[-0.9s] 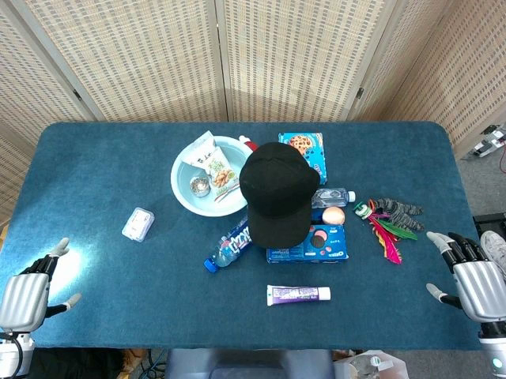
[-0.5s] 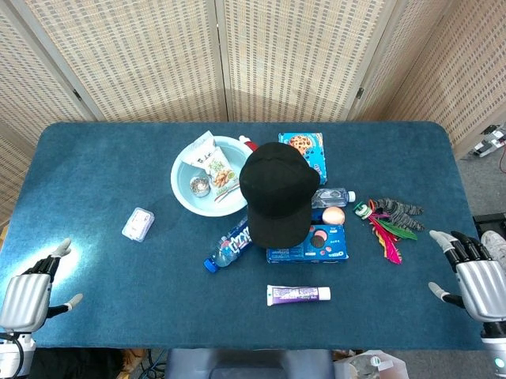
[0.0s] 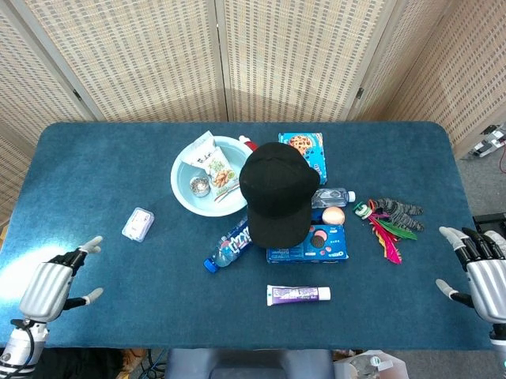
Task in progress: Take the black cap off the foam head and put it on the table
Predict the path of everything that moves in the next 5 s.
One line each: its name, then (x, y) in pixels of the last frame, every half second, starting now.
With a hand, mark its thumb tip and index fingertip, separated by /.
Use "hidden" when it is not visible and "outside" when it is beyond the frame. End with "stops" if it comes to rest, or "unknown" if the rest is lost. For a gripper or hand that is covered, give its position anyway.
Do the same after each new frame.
left hand: (102, 290)/(101, 238) (160, 284)/(174, 250) (204, 270)/(219, 248) (235, 259)/(249, 238) (249, 255)/(262, 235) (256, 251)/(268, 231) (262, 248)/(272, 229) (265, 247)/(274, 227) (269, 248)/(279, 219) (270, 248)/(281, 216) (266, 244)/(276, 221)
right hand: (437, 280)/(440, 228) (436, 285)/(440, 233) (439, 287)/(442, 234) (443, 288)/(447, 235) (449, 289)/(455, 237) (453, 291)/(459, 238) (457, 293)/(464, 239) stops

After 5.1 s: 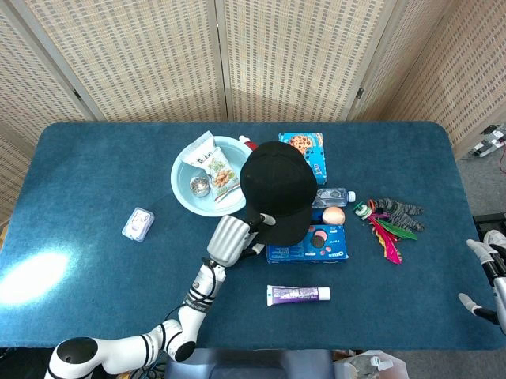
black cap: (278, 192) (280, 183) (278, 161) (259, 136) (207, 125) (156, 143) (121, 176) (114, 193) (126, 208) (135, 216) (132, 223)
left hand: (265, 242)/(274, 222) (268, 227)/(274, 210) (264, 192)/(269, 179) (239, 156)/(243, 142) (182, 142)/(185, 128) (129, 159)/(131, 146) (97, 194)/(101, 180) (103, 218)/(107, 206) (127, 240)/(132, 227) (142, 254)/(147, 239) (133, 266)/(139, 229)
right hand: (459, 295)/(467, 241) (459, 294)/(468, 240) (461, 295)/(471, 241) (462, 295)/(471, 242) (457, 294)/(465, 240) (452, 292)/(458, 239) stops

